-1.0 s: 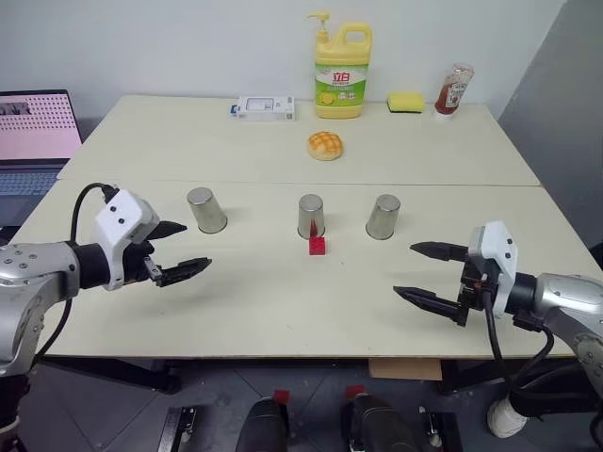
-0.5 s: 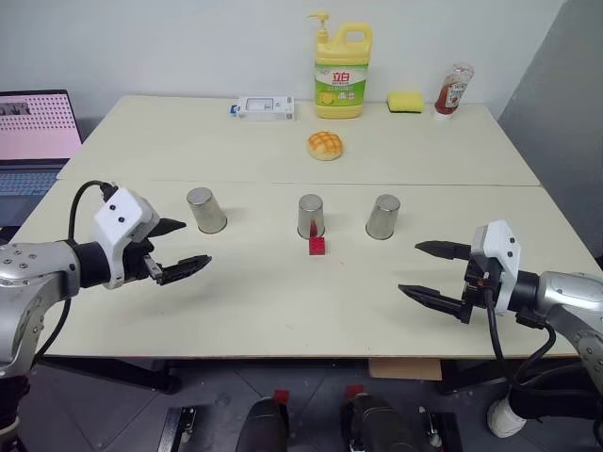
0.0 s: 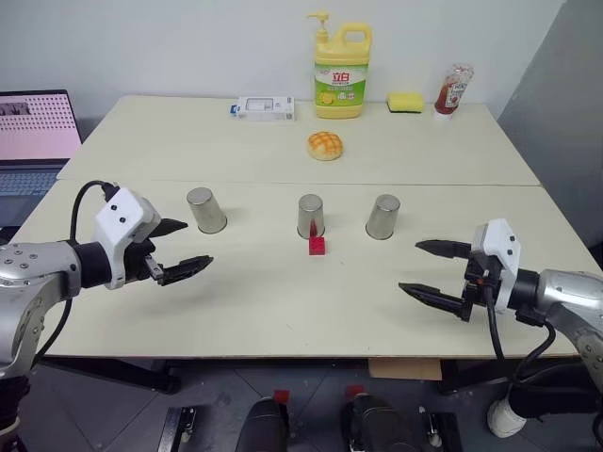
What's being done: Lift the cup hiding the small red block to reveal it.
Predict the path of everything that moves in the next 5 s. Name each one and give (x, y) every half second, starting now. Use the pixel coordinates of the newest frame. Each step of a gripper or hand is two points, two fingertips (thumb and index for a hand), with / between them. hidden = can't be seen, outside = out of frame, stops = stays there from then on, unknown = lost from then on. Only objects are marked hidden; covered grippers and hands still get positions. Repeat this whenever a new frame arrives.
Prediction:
steel cup: (311, 216) (311, 216) (315, 215) (290, 212) (216, 212) (216, 212) (216, 212) (220, 212) (170, 204) stops
steel cup: (207, 210) (207, 210) (207, 210) (238, 211) (308, 213) stops
small red block: (318, 246) (318, 246) (318, 246) hidden hidden hidden hidden hidden (224, 221) stops
left gripper: (188, 224)/(214, 258) (189, 224)/(215, 258) (190, 224)/(215, 258) (190, 222)/(216, 255) (188, 216)/(215, 247) (185, 209)/(215, 227) (205, 196)/(236, 211) (211, 196)/(239, 208) (158, 190)/(186, 198) (158, 192)/(195, 199) (133, 133)/(173, 155)
right gripper: (415, 245)/(398, 283) (415, 242)/(397, 281) (414, 241)/(397, 281) (412, 240)/(395, 281) (406, 239)/(389, 279) (370, 235)/(358, 280) (364, 240)/(351, 283) (363, 242)/(350, 285) (359, 234)/(345, 278) (358, 237)/(345, 282) (362, 230)/(349, 274)
hand on the left: outside (482, 211)/(466, 214) (327, 225)/(300, 221) (306, 209)/(279, 201) (264, 179)/(241, 159) (579, 174)/(562, 181) outside outside outside outside outside
hand on the right: outside outside outside (252, 130)/(237, 144) (267, 184)/(266, 207) outside outside outside outside outside outside

